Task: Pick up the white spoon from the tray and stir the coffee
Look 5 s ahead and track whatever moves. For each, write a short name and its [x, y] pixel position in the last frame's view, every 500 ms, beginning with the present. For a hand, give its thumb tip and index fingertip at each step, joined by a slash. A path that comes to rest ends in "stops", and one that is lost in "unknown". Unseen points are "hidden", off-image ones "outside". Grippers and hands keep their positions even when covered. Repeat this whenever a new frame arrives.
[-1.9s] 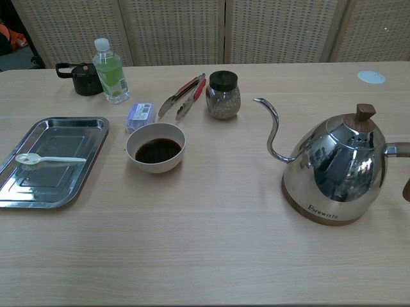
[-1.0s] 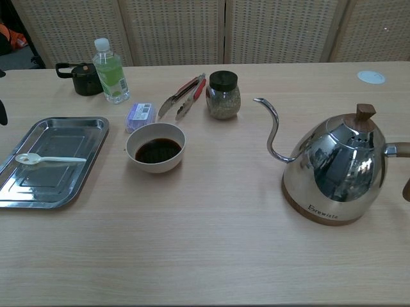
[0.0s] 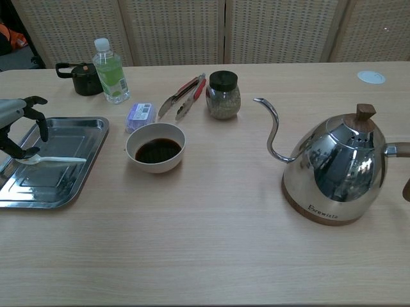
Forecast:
white plastic spoon: [49, 159] [49, 159] [49, 159] [49, 159] [49, 159] [49, 158] [48, 155] [45, 149] [51, 135] [69, 118] [116, 117]
five-fingered robot hand: [38, 149]/[45, 139] [51, 153]/[58, 145] [61, 156]/[67, 149] [67, 160]/[71, 154] [74, 163]/[77, 156] [78, 164]/[82, 158] [76, 164]/[80, 159] [72, 158]/[75, 152] [73, 141]/[76, 134] [77, 112]/[78, 104] [117, 105]/[119, 97]

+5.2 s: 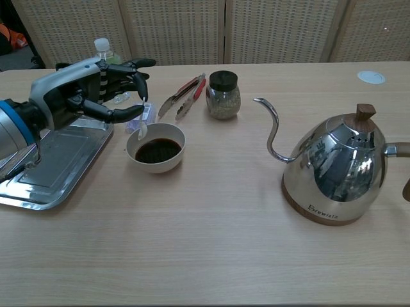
white plastic spoon: [142, 121] [167, 130] [171, 139] [167, 138] [172, 134] [181, 140] [174, 141] [179, 138] [184, 138] [171, 136] [173, 132]
five-fingered robot hand: [142, 108]/[145, 100] [169, 116]/[170, 109] [172, 125]/[173, 118] [168, 125]/[168, 118] [174, 122]/[174, 114] [185, 131]/[186, 124] [177, 130]/[178, 123] [184, 127]/[185, 120] [190, 129]/[191, 122] [175, 125]/[175, 118] [176, 118]/[177, 111]

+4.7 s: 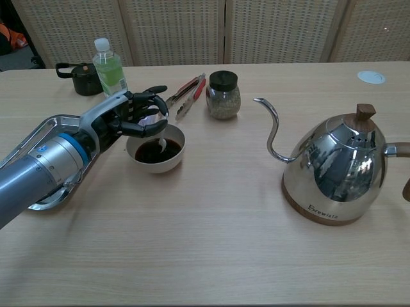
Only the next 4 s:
white plastic spoon: [164, 134] [179, 130] [182, 135] [178, 136] [170, 132] [178, 131] [184, 140] [180, 151] [177, 152]
five-fingered robot hand: [166, 122]/[167, 114] [183, 116]/[184, 109] [188, 123]/[188, 116] [181, 124]/[181, 117] [168, 116]/[168, 110] [180, 118]/[180, 112] [186, 125]/[190, 112] [175, 123]/[181, 90] [170, 118]/[172, 68]

